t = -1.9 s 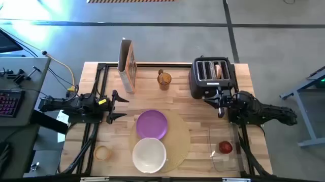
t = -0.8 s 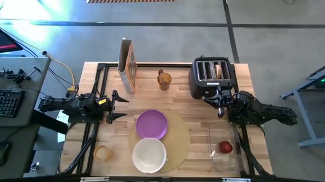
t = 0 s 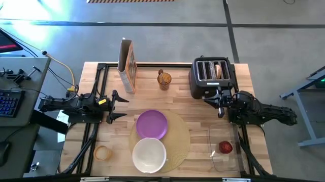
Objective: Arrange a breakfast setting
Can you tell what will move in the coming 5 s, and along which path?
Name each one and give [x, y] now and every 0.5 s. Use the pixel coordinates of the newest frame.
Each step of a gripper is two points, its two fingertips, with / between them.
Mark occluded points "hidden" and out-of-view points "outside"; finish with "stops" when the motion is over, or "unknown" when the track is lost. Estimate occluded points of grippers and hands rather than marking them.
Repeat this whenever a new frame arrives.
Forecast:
robot's left gripper: [129, 103]/[127, 114] [129, 103]/[127, 114] [129, 103]/[127, 114] [129, 103]/[127, 114] [129, 101]/[128, 112] [128, 99]/[126, 110] [126, 95]/[124, 107] [131, 94]/[130, 104] [133, 98]/[132, 106] [129, 106]/[130, 112] [127, 102]/[132, 107]

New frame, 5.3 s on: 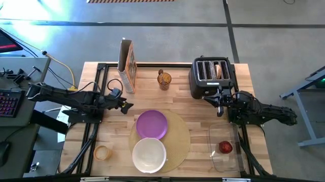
robot's left gripper: [127, 100]/[133, 104] [124, 95]/[132, 99] [123, 94]/[132, 97] [125, 91]/[134, 93] [124, 87]/[134, 89] [124, 86]/[133, 86] [126, 83]/[136, 84] [126, 82]/[133, 82] [127, 82]/[132, 82] stops

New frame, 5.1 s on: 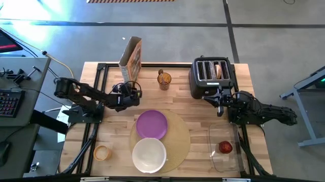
orange Cheerios cereal box: [131, 62] [132, 63] [133, 65] [136, 70] [140, 79] [143, 90] [143, 103] [140, 111] [136, 116] [133, 120] [133, 121]
robot's left gripper: [129, 82]/[134, 83] [125, 80]/[130, 82] [126, 81]/[131, 84] [126, 81]/[129, 86] [122, 81]/[124, 87] [122, 86]/[123, 92] [123, 91]/[123, 97] [125, 94]/[123, 99] [124, 96]/[122, 100] stops

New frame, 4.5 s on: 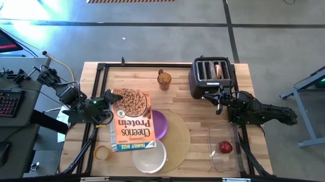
orange Cheerios cereal box: [133, 120] [133, 121] [135, 120] [134, 122] [133, 124] [132, 125] [132, 126] [132, 127] [132, 128] stops
robot's left gripper: [123, 98]/[121, 100] [124, 99]/[122, 100] [125, 98]/[123, 99] [125, 100]/[123, 100] [124, 102]/[122, 102] [124, 105]/[122, 105] [124, 106]/[122, 106] [123, 105]/[122, 105] [124, 106]/[122, 106] stops

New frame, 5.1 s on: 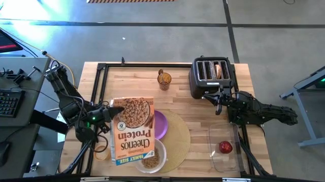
orange Cheerios cereal box: [133, 130] [133, 130] [133, 128] [133, 128] [133, 127] [133, 125] [134, 123] [135, 121] [135, 116] [132, 106] [128, 89]
robot's left gripper: [124, 108]/[123, 108] [124, 106]/[123, 106] [124, 106]/[123, 106] [124, 106]/[123, 106] [122, 103]/[122, 104] [121, 102]/[121, 103] [121, 102]/[121, 104] [121, 101]/[121, 105] [121, 100]/[122, 105] [120, 99]/[122, 104] [119, 93]/[122, 98]

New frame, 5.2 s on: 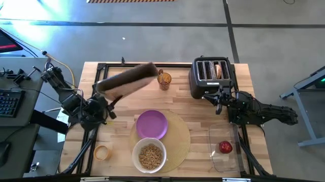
orange Cheerios cereal box: [126, 82] [125, 69] [126, 62] [129, 62] [124, 65] [117, 68] [113, 68] [110, 69] [107, 69] [109, 68] [112, 67]
robot's left gripper: [119, 90]/[122, 95] [120, 83]/[123, 87] [123, 80]/[127, 83] [129, 83]/[134, 85] [125, 86]/[130, 87] [119, 89]/[123, 90] [116, 88]/[119, 89] [112, 88]/[116, 88] [113, 89]/[116, 88] [113, 87]/[116, 87] [115, 88]/[119, 88]

